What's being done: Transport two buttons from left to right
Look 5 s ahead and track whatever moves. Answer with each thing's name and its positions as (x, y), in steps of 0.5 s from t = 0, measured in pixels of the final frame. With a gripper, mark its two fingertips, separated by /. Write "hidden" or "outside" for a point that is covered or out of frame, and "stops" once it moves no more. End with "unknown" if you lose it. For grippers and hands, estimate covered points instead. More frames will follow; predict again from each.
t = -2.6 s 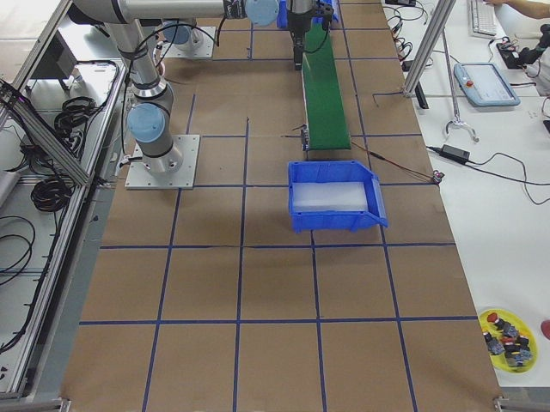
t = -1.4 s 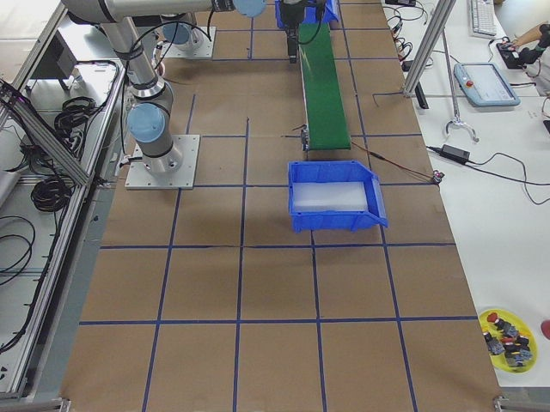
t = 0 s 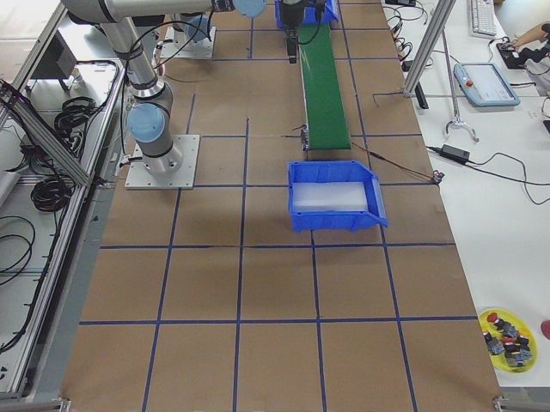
robot's left gripper: outside outside outside outside outside/(286, 6) (286, 4)/(286, 12) (286, 8)/(287, 16) (287, 10)/(287, 14) outside outside outside

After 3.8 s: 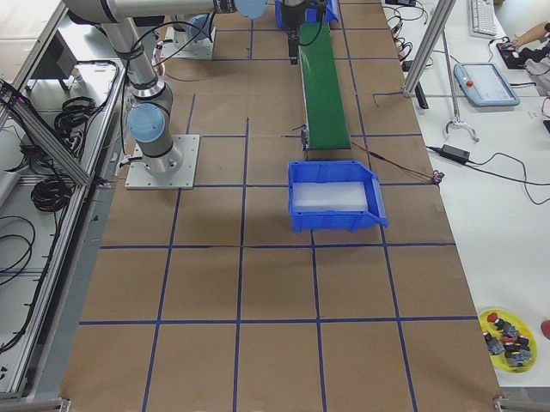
yellow-capped push button: hidden hidden hidden hidden hidden (312, 35) (312, 37) (313, 39) (313, 42) (314, 44) (314, 47)
robot's left gripper: (293, 1)/(293, 5) outside outside (314, 8)/(314, 13) (309, 29)/(309, 34) (308, 29)/(309, 37) (312, 20)/(313, 30) outside/(319, 7) outside outside outside

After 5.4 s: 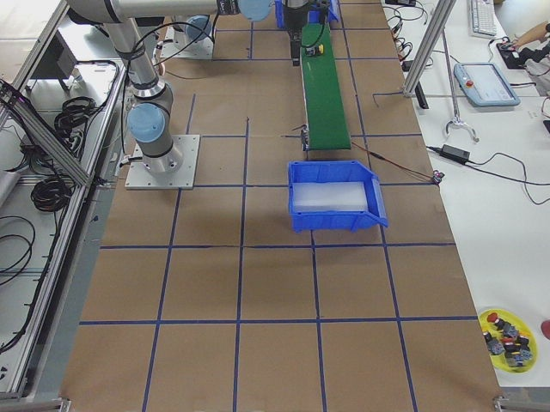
yellow-capped push button: (315, 50) (315, 53) (316, 56) (316, 59) (316, 62) (317, 65) (317, 68) (318, 72) (318, 75) (318, 78) (319, 82)
robot's left gripper: outside outside (305, 1)/(303, 8) (306, 5)/(305, 13) (308, 8)/(307, 13) (312, 1)/(311, 5) outside outside outside (314, 0)/(314, 5) (311, 18)/(311, 23)

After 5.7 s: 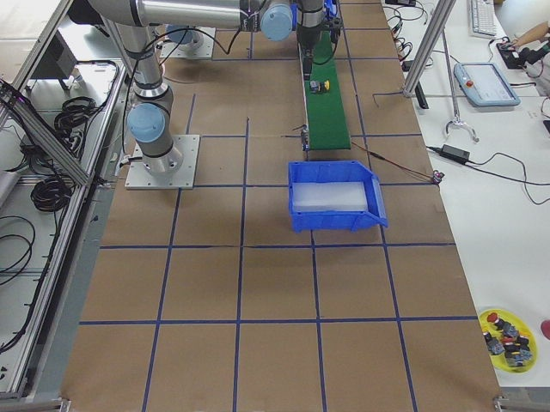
yellow-capped push button: (320, 87) (320, 90) (320, 93) (321, 96) (321, 100) (322, 104) (323, 108) (324, 111) (328, 111) (330, 116) (328, 143)
robot's left gripper: (314, 27)/(314, 32) (316, 28)/(315, 35) (318, 19)/(318, 30) outside/(313, 9) outside outside outside stops
robot's right gripper: (307, 63)/(306, 79) (314, 68)/(313, 85) (322, 79)/(323, 95) (333, 85)/(335, 102) (334, 92)/(335, 108) (331, 96)/(332, 112) (330, 98)/(329, 114) (323, 104)/(322, 119) (321, 111)/(321, 122) (332, 111)/(332, 118) (343, 137)/(344, 146)

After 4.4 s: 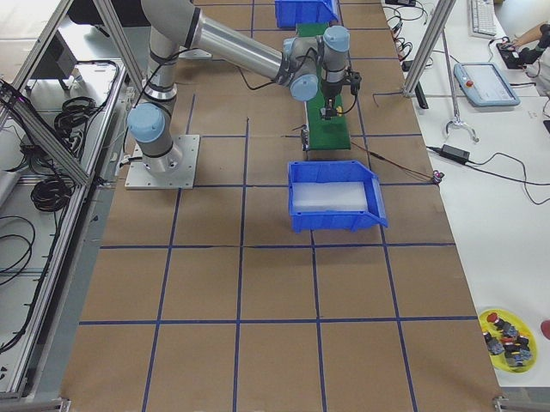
yellow-capped push button: (331, 112) (328, 138) (326, 165) (323, 189) (314, 197) stops
red-capped push button: hidden hidden hidden (322, 64) (322, 67) (323, 70) (323, 74) (324, 77) (324, 81) (325, 84) (325, 87)
robot's right gripper: (329, 112)/(329, 119) (343, 128)/(343, 137) (333, 171)/(333, 181) (320, 188)/(320, 198) (312, 196)/(312, 205) (315, 190)/(314, 208) (325, 174)/(324, 196) (334, 125)/(332, 146) (330, 87)/(334, 105) (330, 76)/(333, 93) (331, 80)/(333, 97)

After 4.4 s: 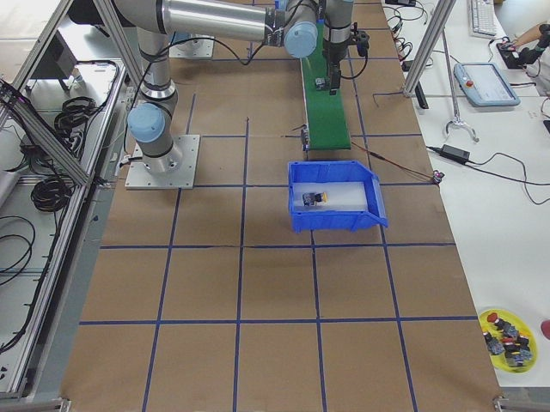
red-capped push button: (325, 83) (325, 87) (326, 90) (327, 94) (327, 98) (328, 101) (328, 104) (329, 108) (330, 109) (333, 120) (337, 142)
robot's right gripper: (329, 76)/(332, 94) (331, 78)/(333, 95) (334, 86)/(336, 103) (336, 90)/(337, 107) (334, 93)/(335, 110) (329, 94)/(330, 111) (324, 95)/(324, 111) (325, 100)/(325, 115) (325, 104)/(325, 118) (327, 106)/(327, 113) (339, 109)/(338, 117)

